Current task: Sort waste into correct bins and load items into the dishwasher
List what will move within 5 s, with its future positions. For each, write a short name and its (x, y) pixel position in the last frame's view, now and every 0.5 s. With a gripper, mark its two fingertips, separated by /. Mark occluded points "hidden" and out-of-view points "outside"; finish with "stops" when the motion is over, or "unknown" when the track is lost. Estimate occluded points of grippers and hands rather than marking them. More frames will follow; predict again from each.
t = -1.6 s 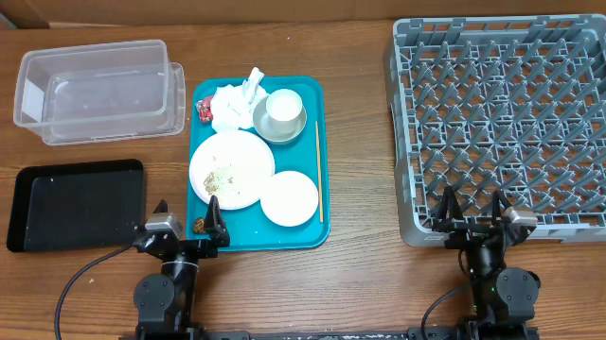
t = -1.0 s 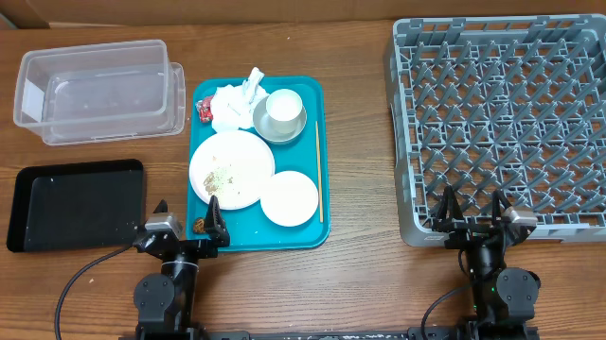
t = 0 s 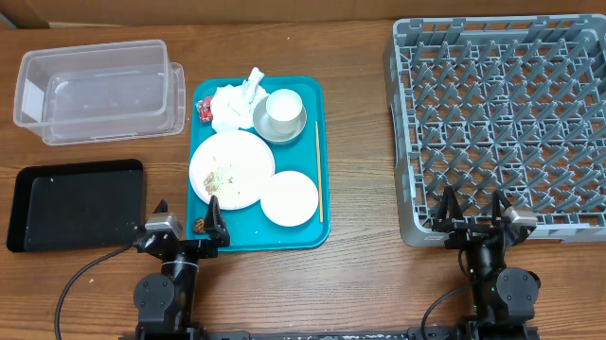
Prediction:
robot's left gripper: (166, 202)/(213, 197) (167, 201)/(213, 197) (211, 195)/(231, 198) (215, 200)/(237, 203) (196, 202)/(237, 183) (181, 229)/(224, 205) (191, 219)/(231, 207) (195, 225)/(230, 217) (196, 227)/(229, 220) (194, 228)/(229, 220) (201, 226)/(232, 221)

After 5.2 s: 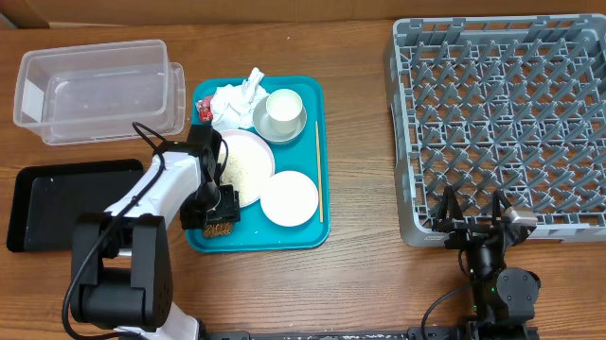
brown food scrap: (218, 228) (216, 224) (218, 224) (220, 227) (219, 230) (222, 232) (223, 233) (222, 232) (205, 217) (143, 192) (93, 202)
robot's left gripper: (203, 226)/(233, 221) (204, 231)/(230, 227) (192, 185)/(223, 179) (177, 191)/(211, 179) (201, 227)/(240, 217) (209, 232)/(245, 226) (207, 230)/(235, 225) (212, 231)/(227, 228) (203, 208)/(219, 205) (129, 187)/(141, 179) (83, 223)/(111, 183)

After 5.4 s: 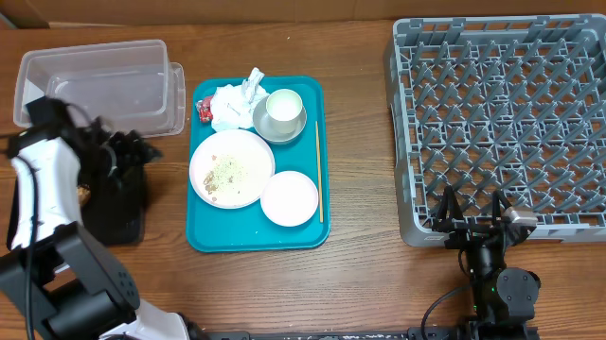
crumpled white napkin: (237, 102) (237, 102) (237, 102) (237, 102) (238, 102) (239, 101) (221, 70) (182, 54) (142, 71) (128, 97) (124, 99)
red wrapper: (207, 109) hidden (207, 109) hidden hidden hidden (219, 100) (226, 90) stops
robot's left gripper: (136, 181)/(160, 155) (207, 119)/(246, 109) (199, 89)/(241, 81) (198, 91)/(240, 92) (210, 97)/(243, 99) (228, 96)/(228, 96) (209, 47)/(209, 47) (162, 34)/(162, 34) (65, 59)/(91, 45) (135, 50)/(173, 36) (210, 52)/(254, 62)

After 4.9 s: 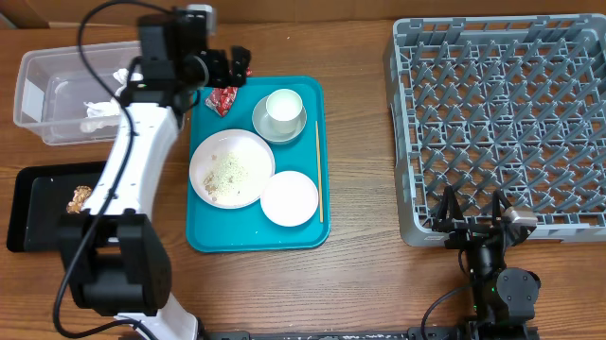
red wrapper: (226, 90) (226, 90) (227, 89) (228, 89) (201, 46) (129, 22) hidden hidden (105, 86) stops
robot's left gripper: (205, 51)/(247, 55) (212, 80)/(252, 91) (211, 91)/(248, 102) (213, 99)/(227, 102) (210, 65)/(210, 65) (102, 49)/(106, 47) (86, 67)/(126, 42) (163, 64)/(192, 46) (250, 124)/(292, 122) (263, 113)/(298, 112) (262, 118)/(296, 115)

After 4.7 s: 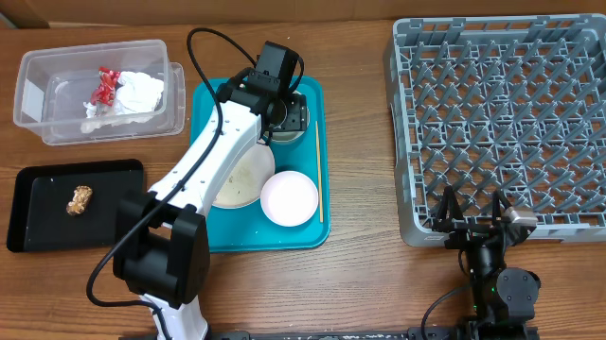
robot's left gripper: (264, 116)/(297, 114) (245, 119)/(278, 115) (179, 150)/(228, 136) (101, 153)/(144, 121) (86, 160)/(126, 124) stops
robot's right gripper: (448, 187)/(492, 191) (448, 187)/(492, 191) (448, 187)/(492, 191) (448, 187)/(492, 191) (437, 189)/(470, 181) (437, 216)/(442, 189) (421, 152)/(448, 135) (273, 196)/(315, 169) (244, 221)/(280, 193) (250, 221)/(275, 201) (251, 226)/(272, 209)

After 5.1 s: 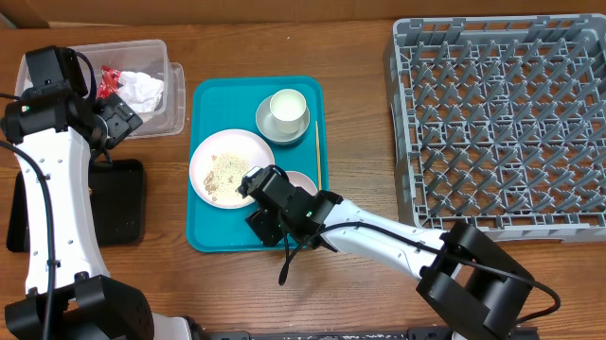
small pinkish-white bowl: (289, 198) (289, 198) (289, 198) (288, 195) (362, 147) (488, 70) (516, 34) (492, 43) (490, 62) (500, 79) (509, 97)
robot's right gripper: (252, 225)/(270, 211) (259, 220)/(274, 209) (263, 220)/(274, 212) (268, 212)/(269, 212) (292, 155)/(292, 155) (481, 40)/(481, 40) (510, 26)/(510, 26) (484, 32)/(484, 32) (518, 42)/(518, 43) (551, 55)/(549, 57) (558, 60)/(557, 62)

